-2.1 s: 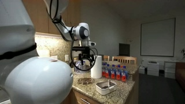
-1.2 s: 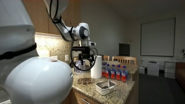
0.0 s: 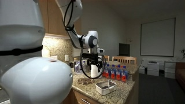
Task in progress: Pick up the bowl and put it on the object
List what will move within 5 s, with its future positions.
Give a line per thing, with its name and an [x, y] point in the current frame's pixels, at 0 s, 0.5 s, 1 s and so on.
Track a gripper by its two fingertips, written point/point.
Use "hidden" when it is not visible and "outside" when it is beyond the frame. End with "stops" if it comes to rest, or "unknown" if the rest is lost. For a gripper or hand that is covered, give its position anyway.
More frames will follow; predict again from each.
gripper: [99, 72]/[91, 70] [101, 74]/[94, 72] [101, 74]/[94, 72] [102, 74]/[94, 72] [101, 76]/[93, 74] [99, 83]/[91, 80] [100, 87]/[92, 84] [102, 84]/[94, 81] [100, 80]/[92, 78] [96, 80]/[88, 78] [94, 83]/[86, 81]

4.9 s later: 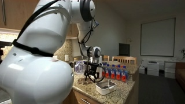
white rectangular bowl with steel interior: [106, 87] [106, 87] [106, 87] [104, 87] [102, 87] [100, 88] [98, 90] stops
gripper: [94, 83]/[86, 81] [94, 83]/[86, 81] [97, 84]/[89, 82] [96, 85]/[88, 82] [94, 89]/[89, 87] [91, 91]/[89, 90] [89, 91]/[89, 90] [90, 87]/[89, 87] [90, 86]/[89, 86] [93, 86]/[90, 85] [94, 86]/[90, 85]

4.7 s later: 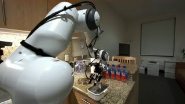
white rectangular bowl with steel interior: [98, 91] [97, 91] [96, 91] [99, 91] [102, 87] [103, 78] [101, 69] [97, 60] [93, 57] [88, 53] [85, 53]
gripper: [94, 86]/[90, 84] [93, 87]/[91, 87] [92, 88]/[92, 88] [95, 89]/[94, 88] [98, 85]/[97, 85] [99, 77]/[99, 77] [97, 67]/[96, 67] [93, 61]/[92, 61] [91, 57]/[90, 57] [86, 54]/[85, 55] [79, 53]/[78, 53]

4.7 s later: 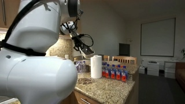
white rectangular bowl with steel interior: [86, 51] [84, 55] [82, 58] [80, 62] [78, 66] [77, 71] [79, 75] [85, 77] stops
gripper: [83, 53]/[82, 54] [76, 54]/[76, 54] [77, 60]/[76, 60] [79, 61]/[78, 61] [77, 66]/[76, 66] [75, 73]/[75, 73] [78, 77]/[78, 78] [85, 78]/[85, 79] [87, 78]/[86, 78] stops

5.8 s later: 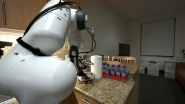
white rectangular bowl with steel interior: [86, 77] [87, 76] [87, 76] [86, 74] [84, 73] [83, 73] [82, 74] [81, 76] [82, 77] [84, 77] [86, 76]
gripper: [89, 78]/[89, 78] [90, 78]/[91, 78] [90, 78]/[90, 79] [88, 75]/[88, 75] [86, 72]/[86, 73] [85, 73]/[85, 73] [84, 74]/[84, 75] [83, 76]/[83, 76] stops

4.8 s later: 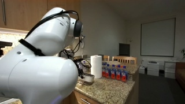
white rectangular bowl with steel interior: [86, 77] [87, 73] [85, 74] [83, 75] [84, 78] [84, 78] [85, 79] stops
gripper: [84, 78]/[83, 78] [84, 74]/[84, 74] [82, 73]/[81, 73] [81, 75]/[80, 76] [81, 78]/[80, 78] [81, 78]/[80, 79] [82, 78]/[81, 78] [83, 78]/[82, 78] [84, 76]/[80, 78] [85, 75]/[79, 78] [86, 76]/[81, 78]

